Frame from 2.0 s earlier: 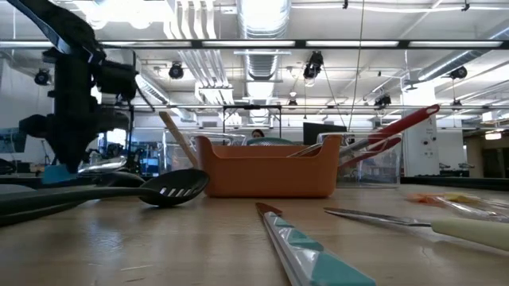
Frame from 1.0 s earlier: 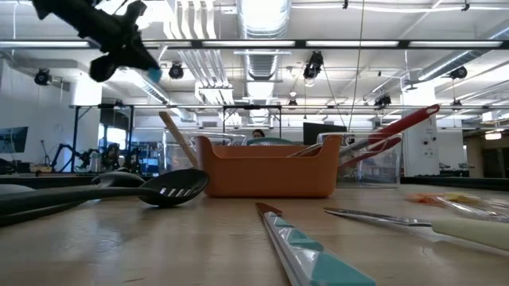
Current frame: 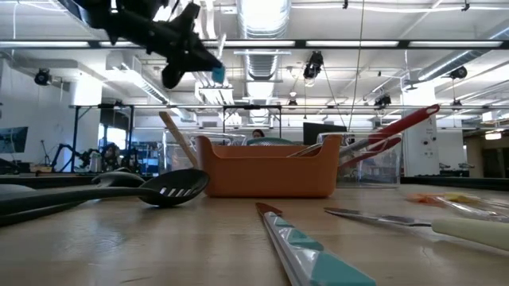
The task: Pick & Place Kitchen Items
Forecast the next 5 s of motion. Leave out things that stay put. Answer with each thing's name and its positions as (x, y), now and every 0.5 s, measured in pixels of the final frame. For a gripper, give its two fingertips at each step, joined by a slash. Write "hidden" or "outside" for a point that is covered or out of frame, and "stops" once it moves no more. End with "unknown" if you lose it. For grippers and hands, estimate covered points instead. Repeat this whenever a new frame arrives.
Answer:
teal spatula with clear handle: (220, 60) (229, 39) (239, 18) (247, 2) hidden hidden hidden hidden hidden hidden hidden
robot's left gripper: (219, 66)/(220, 64) outside outside outside outside outside outside outside outside outside outside

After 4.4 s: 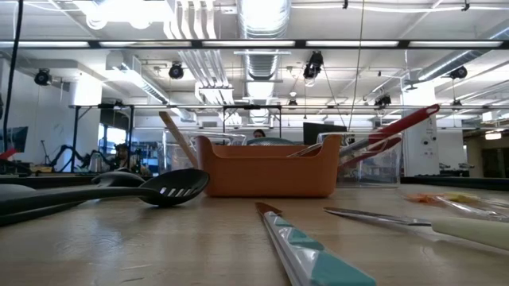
teal spatula with clear handle: hidden hidden hidden hidden hidden (224, 31) (200, 98) (192, 130) (188, 153) (186, 159) (184, 161)
robot's left gripper: outside outside outside outside outside (221, 49)/(221, 48) (191, 112)/(192, 111) (186, 142)/(187, 141) (190, 155)/(193, 153) (198, 138)/(202, 135) (202, 75)/(203, 73)

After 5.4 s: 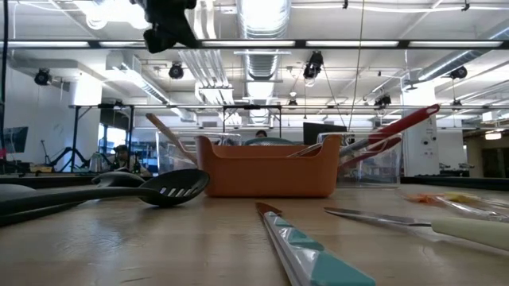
robot's left gripper: (192, 45)/(192, 44) (163, 93)/(163, 93) (162, 125)/(162, 125) (176, 114)/(176, 114) (166, 138)/(166, 138) (174, 139)/(174, 139) (176, 42)/(176, 42) (146, 3)/(146, 3) (129, 23)/(129, 22) (94, 70)/(106, 67) (82, 134)/(125, 132)

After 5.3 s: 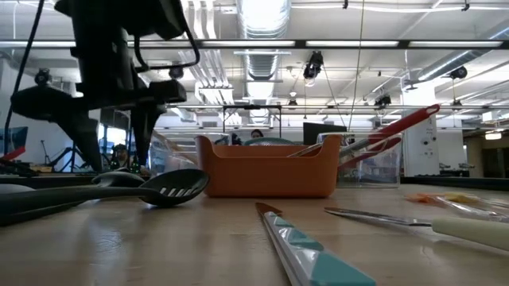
black serving spoon: (73, 198) (73, 198) (72, 196) (87, 170) (115, 105) (142, 40) (149, 13) (157, 3) (176, 2) (186, 0) (187, 0)
robot's left gripper: (98, 160)/(140, 155) (81, 194)/(126, 193) (92, 201)/(103, 201) (130, 153)/(139, 151) (166, 54)/(172, 48) outside outside outside outside outside outside

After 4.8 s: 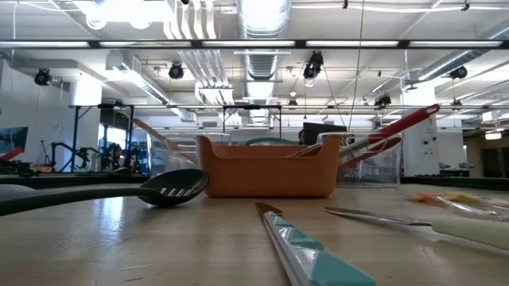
black serving spoon: (185, 0) (189, 0) hidden hidden (364, 0) (368, 45) (381, 82) (386, 105) (388, 129) (397, 143) (396, 145)
robot's right gripper: outside outside outside outside (326, 4)/(329, 7) (341, 59)/(344, 62) (359, 100)/(362, 102) (361, 126)/(365, 128) (367, 146)/(370, 147) (361, 137)/(374, 140) (335, 91)/(347, 98)

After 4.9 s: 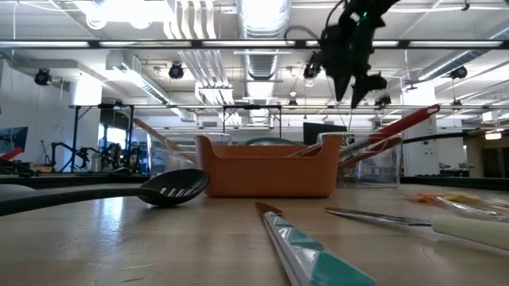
robot's right gripper: (338, 104)/(351, 110) (325, 28)/(335, 41) outside/(343, 3) outside/(333, 1) (357, 4)/(374, 17) (371, 28)/(393, 48) (363, 39)/(390, 71) (435, 76)/(477, 110) (474, 227)/outside outside outside

